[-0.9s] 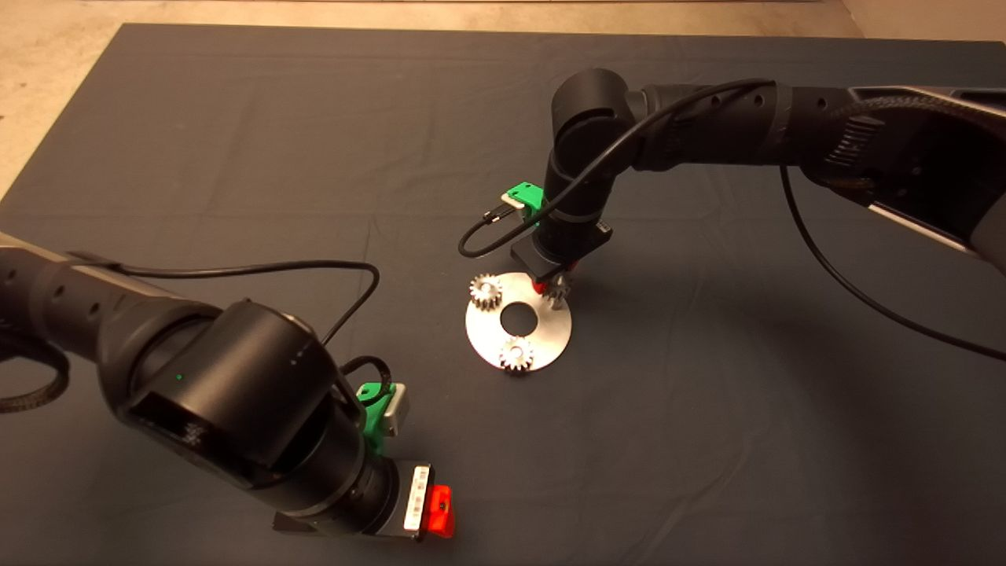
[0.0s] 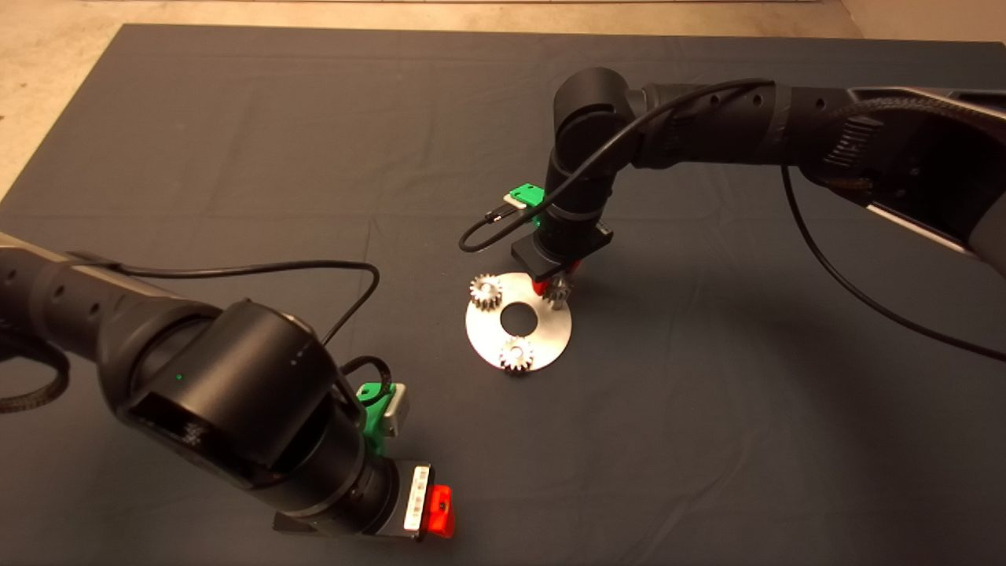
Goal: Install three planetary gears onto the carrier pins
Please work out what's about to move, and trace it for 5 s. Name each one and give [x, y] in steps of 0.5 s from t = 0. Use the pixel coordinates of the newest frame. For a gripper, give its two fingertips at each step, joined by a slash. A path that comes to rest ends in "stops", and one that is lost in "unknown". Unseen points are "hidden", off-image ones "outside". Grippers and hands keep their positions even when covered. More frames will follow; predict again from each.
small silver gear: [555, 291] [556, 293] [558, 295] [559, 301] [558, 310] [555, 317] [554, 299] [557, 289] [559, 295] stops
robot's right gripper: [543, 289]/[562, 277] [543, 296]/[562, 285] [544, 297]/[563, 286] [546, 297]/[563, 285] [544, 314]/[560, 299] [541, 316]/[557, 301] [539, 291]/[555, 276] [542, 286]/[559, 271] [548, 295]/[565, 282] stops

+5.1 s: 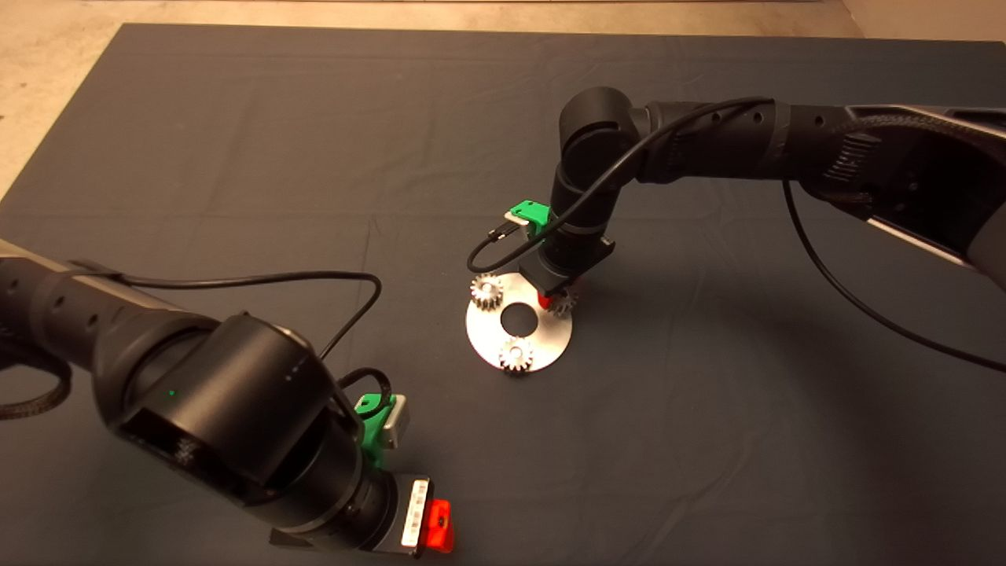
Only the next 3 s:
robot's left gripper: [342, 539]/[440, 539] [342, 539]/[440, 539] [342, 539]/[440, 539] [342, 538]/[440, 539] [342, 538]/[440, 539] [343, 536]/[442, 537] [362, 518]/[458, 518]
robot's right gripper: [548, 301]/[564, 289] [548, 301]/[565, 288] [548, 301]/[565, 288] [547, 306]/[567, 291] [548, 298]/[575, 278] [569, 253]/[604, 224] [686, 341]/[734, 309]

